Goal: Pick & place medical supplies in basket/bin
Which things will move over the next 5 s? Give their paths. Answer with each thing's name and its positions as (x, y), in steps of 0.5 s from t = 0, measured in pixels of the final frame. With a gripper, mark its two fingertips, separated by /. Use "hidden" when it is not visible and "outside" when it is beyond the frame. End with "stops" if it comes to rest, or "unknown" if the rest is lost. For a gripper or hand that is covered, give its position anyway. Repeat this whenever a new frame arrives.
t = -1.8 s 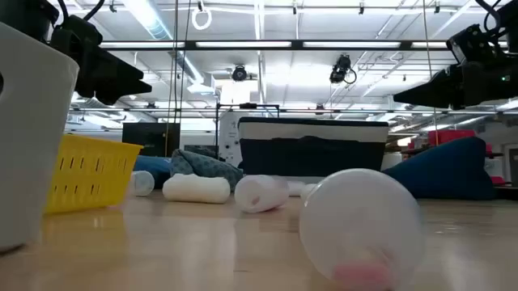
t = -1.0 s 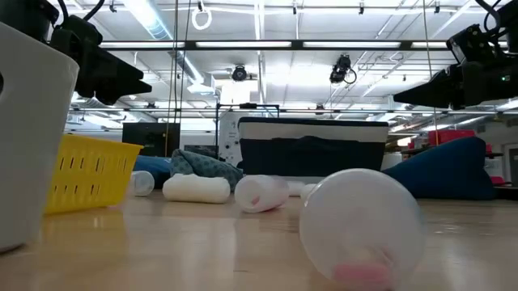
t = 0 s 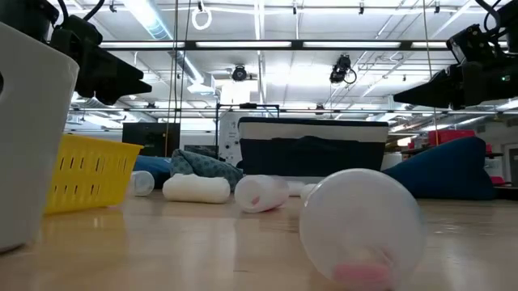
robot's left gripper: (151, 89)/(143, 77) (151, 89)/(143, 77) (151, 89)/(143, 77) (151, 89)/(143, 77) (151, 89)/(143, 77) (152, 87)/(144, 72) (152, 85)/(145, 66) (152, 81)/(137, 61) (155, 83)/(139, 57) (160, 82)/(144, 57) (161, 90)/(146, 68)
robot's right gripper: (394, 98)/(394, 98) (394, 98)/(394, 98) (394, 98)/(394, 98) (394, 98)/(394, 98) (394, 98)/(394, 98) (393, 88)/(393, 89) (393, 84)/(393, 85) (394, 85)/(394, 86) (394, 93)/(390, 102) (386, 98)/(381, 108) (363, 107)/(353, 112)

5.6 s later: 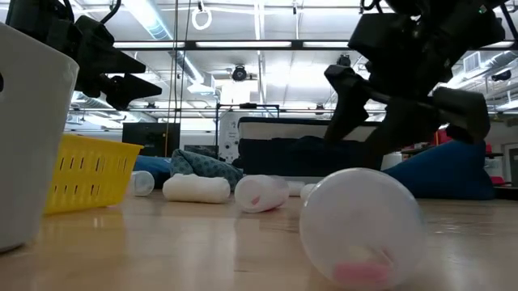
white gauze roll: (330, 195) (330, 195) (330, 195) (330, 194) (327, 191) (294, 128) (248, 2) (212, 17) (188, 37) (187, 48) (186, 51)
robot's left gripper: (161, 91)/(145, 70) (161, 91)/(145, 70) (161, 91)/(145, 70) (161, 92)/(145, 71) (161, 92)/(145, 71) (161, 93)/(144, 72) (161, 92)/(144, 70) (167, 80)/(142, 52) (182, 63)/(159, 35) (224, 57)/(212, 35) (223, 42)/(219, 36)
robot's right gripper: (351, 163)/(324, 146) (349, 187)/(313, 161) (348, 213)/(308, 187) (341, 210)/(321, 198) (328, 203)/(325, 201) (302, 147)/(298, 146) (250, 0)/(249, 1) (229, 29)/(229, 30) (187, 52)/(188, 53) (187, 58)/(187, 59) (186, 61)/(187, 62)

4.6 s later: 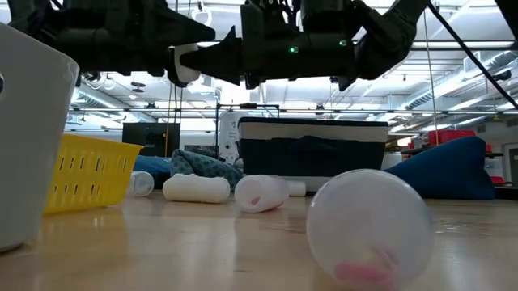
white gauze roll: (187, 50) (186, 51) (183, 52) (171, 51) (147, 73) (76, 58) hidden hidden hidden hidden hidden
yellow plastic basket: (79, 174) (79, 174) (79, 174) (79, 174) (79, 174) (79, 174) (79, 174) (79, 174) (81, 173) (86, 173) (90, 173)
robot's left gripper: (227, 57)/(216, 35) (220, 38)/(219, 36) (217, 38)/(216, 37) (210, 41)/(208, 40) (181, 75)/(178, 74) (83, 105)/(78, 102) (40, 179)/(31, 179) (55, 182)/(25, 178) (98, 174)/(47, 169) (135, 153)/(96, 152) (173, 87)/(152, 80)
robot's right gripper: (187, 59)/(187, 60) (186, 61)/(187, 62) (186, 71)/(189, 75) (216, 110)/(216, 112) (349, 159)/(330, 164) (355, 164)/(335, 167) (353, 163)/(333, 166) (352, 162)/(332, 165) (335, 156)/(316, 158) (271, 120)/(264, 120) (238, 93)/(239, 99)

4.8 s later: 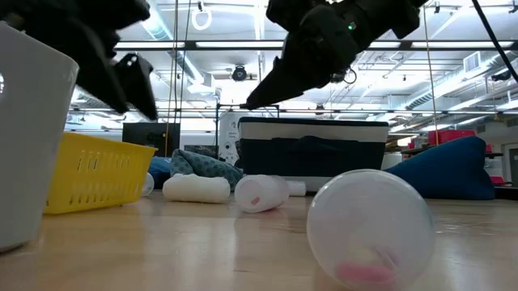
white gauze roll: (197, 189) (197, 189) (197, 189) (196, 189) (195, 189) (194, 188) (201, 167) (219, 113) (237, 64) (252, 25) (261, 3)
robot's left gripper: (156, 114)/(127, 108) (195, 53)/(189, 49) (189, 26)/(176, 7) (181, 48)/(170, 34) (181, 52)/(170, 37) (181, 53)/(169, 39) (181, 53)/(169, 40) (181, 55)/(168, 41) (180, 40)/(163, 21) (229, 16)/outside outside
robot's right gripper: (250, 101)/(249, 104) (226, 114)/(229, 120) (213, 133)/(219, 140) (206, 168)/(213, 172) (200, 181)/(207, 180) (208, 186)/(210, 185) (216, 182)/(217, 181) (230, 122)/(231, 122) (264, 49)/(264, 49) (273, 9)/(273, 10) (272, 10)/(272, 11)

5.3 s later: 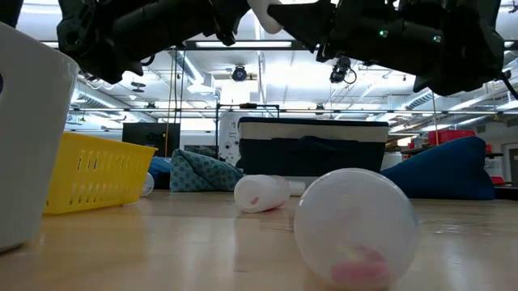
white gauze roll: (261, 4) (261, 4) (262, 7) (260, 15) (252, 40) (175, 80) (105, 111) (62, 129) hidden hidden hidden
robot's left gripper: outside outside outside outside (265, 23)/(263, 20) (196, 70)/(192, 66) (102, 125)/(94, 122) (55, 150)/(32, 142) (87, 149)/(40, 130) (189, 70)/(170, 56) (230, 20)/(219, 3)
robot's right gripper: (272, 12)/(272, 12) (272, 11)/(272, 12) (271, 13)/(271, 14) (262, 59)/(269, 65) (289, 105)/(288, 110) (318, 131)/(311, 136) (314, 134)/(309, 138) (316, 137)/(311, 140) (314, 139)/(311, 140) (311, 143)/(309, 143) (276, 175)/(279, 168)

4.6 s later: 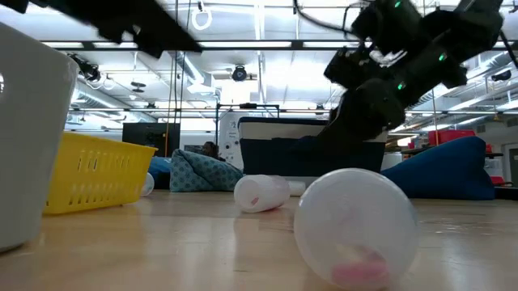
white gauze roll: (283, 188) (283, 188) (283, 188) (282, 188) (279, 188) (265, 179) (237, 136) (235, 94) (254, 65) (272, 35) (279, 24)
robot's left gripper: (203, 48)/(187, 32) (230, 28)/(219, 12) (220, 43)/(209, 28) (221, 41)/(209, 26) (221, 41)/(209, 26) (220, 41)/(208, 26) (220, 37)/(207, 20) (216, 25)/(200, 6) (237, 3)/outside (266, 13)/outside (290, 11)/outside
robot's right gripper: (309, 152)/(307, 152) (276, 178)/(278, 170) (290, 187)/(290, 177) (290, 191)/(290, 180) (291, 199)/(289, 194) (284, 198)/(283, 196) (241, 144)/(241, 142) (239, 73)/(239, 73) (279, 24)/(278, 26) stops

